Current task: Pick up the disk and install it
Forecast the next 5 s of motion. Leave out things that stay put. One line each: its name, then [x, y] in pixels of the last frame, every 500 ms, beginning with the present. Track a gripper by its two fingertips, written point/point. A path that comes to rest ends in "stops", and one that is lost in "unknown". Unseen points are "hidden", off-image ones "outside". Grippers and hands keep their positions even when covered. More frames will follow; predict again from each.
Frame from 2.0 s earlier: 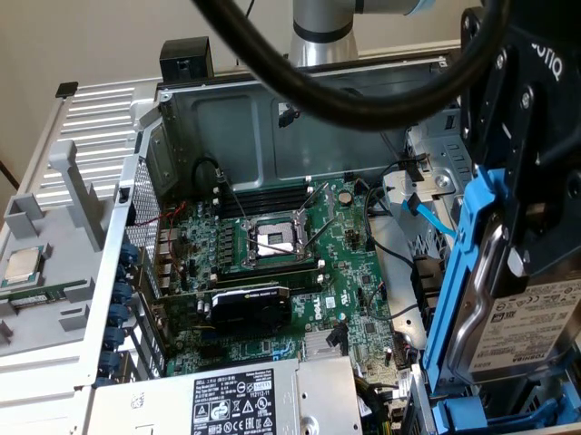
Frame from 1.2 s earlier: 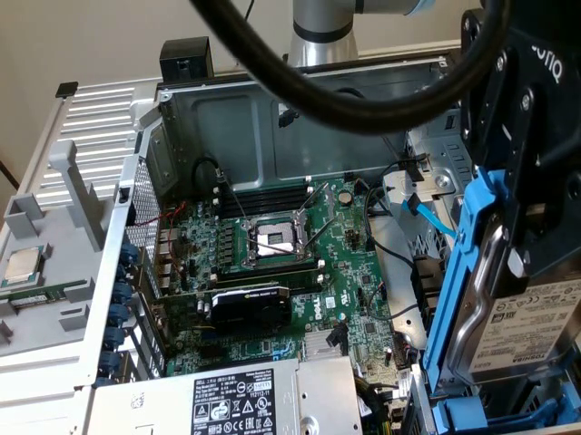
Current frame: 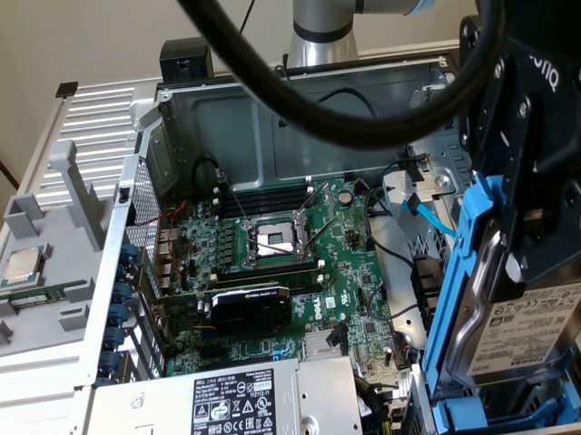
hard disk in blue caddy: [514, 291] [513, 293] [511, 294] [510, 294] [509, 294] [509, 295] [508, 295] [507, 296] [506, 299] [505, 301] [504, 304]
black two-finger gripper: [507, 298]/[496, 273] [505, 301]/[494, 276] [503, 302]/[492, 277] [501, 302]/[490, 276] [500, 302]/[489, 277] [499, 302]/[489, 277] [498, 303]/[488, 277] [497, 304]/[487, 278] [496, 306]/[486, 281] [495, 308]/[485, 283] [494, 311]/[484, 285]

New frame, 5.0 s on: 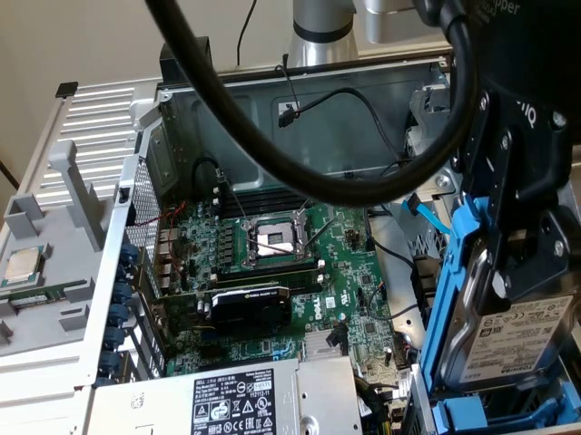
hard disk in blue caddy: [504, 304] [495, 337] [487, 370] [485, 377] stops
black two-finger gripper: [494, 311]/[484, 285] [494, 313]/[478, 273] [495, 315]/[471, 260] [495, 315]/[470, 257] [495, 315]/[470, 257] [494, 303]/[470, 246] [493, 290]/[469, 235] [493, 278]/[469, 224] [491, 266]/[471, 220] [490, 254]/[476, 225] [489, 243]/[482, 230]

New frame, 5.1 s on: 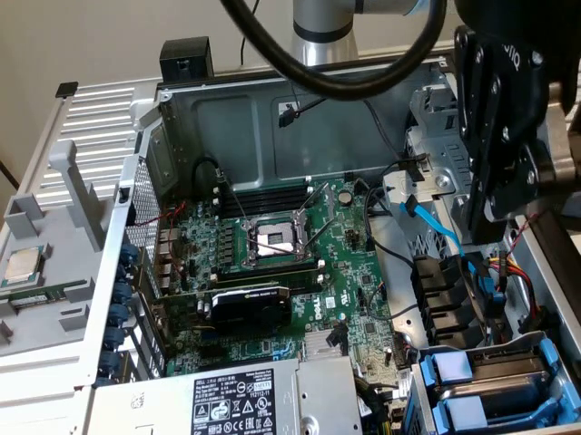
black two-finger gripper: [488, 241]/[483, 231] [491, 248]/[481, 223] [496, 257]/[478, 210] [507, 267]/[481, 193] [514, 273]/[484, 185] [517, 275]/[488, 183] [517, 275]/[490, 181] [517, 274]/[492, 179] [518, 272]/[495, 177] [522, 272]/[503, 177] [525, 273]/[509, 178]

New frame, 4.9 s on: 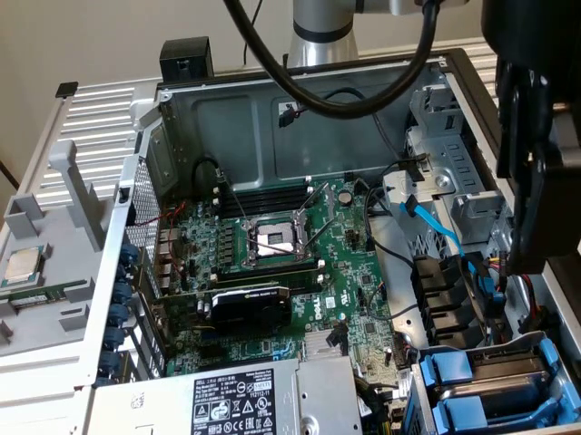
black two-finger gripper: [525, 273]/[508, 177] [525, 274]/[512, 185] [524, 278]/[514, 194] [522, 285]/[515, 203] [519, 293]/[514, 213] [515, 302]/[512, 223] [510, 310]/[508, 232] [503, 317]/[504, 244] [499, 318]/[501, 254] [497, 316]/[499, 263] [494, 313]/[496, 272]

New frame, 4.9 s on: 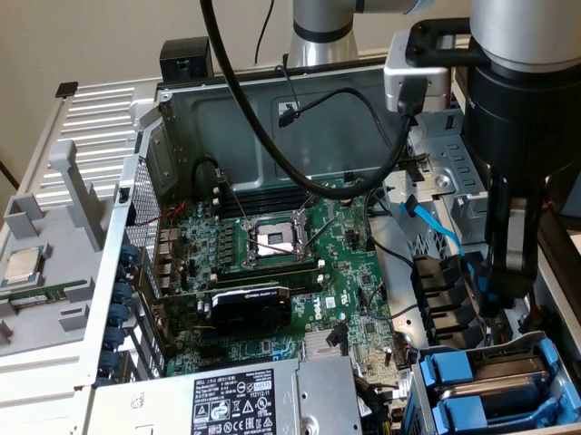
black two-finger gripper: [495, 314]/[497, 271] [489, 310]/[492, 277] [484, 307]/[487, 284] [486, 306]/[488, 285] [490, 303]/[490, 285] [495, 300]/[493, 285] [498, 301]/[495, 285] [499, 302]/[495, 286] [499, 303]/[495, 287] [497, 305]/[494, 288] [494, 311]/[492, 290]

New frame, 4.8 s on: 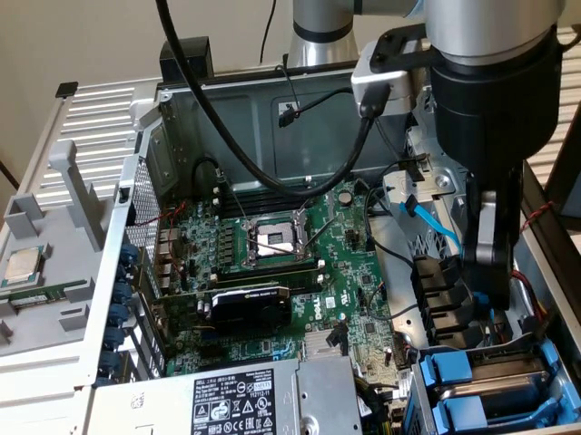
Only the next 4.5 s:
black two-finger gripper: [495, 309]/[492, 292] [493, 313]/[492, 287] [491, 317]/[492, 281] [495, 305]/[497, 266] [505, 284]/[507, 241] [518, 261]/[519, 215] [518, 253]/[520, 204] [508, 255]/[513, 205] stops

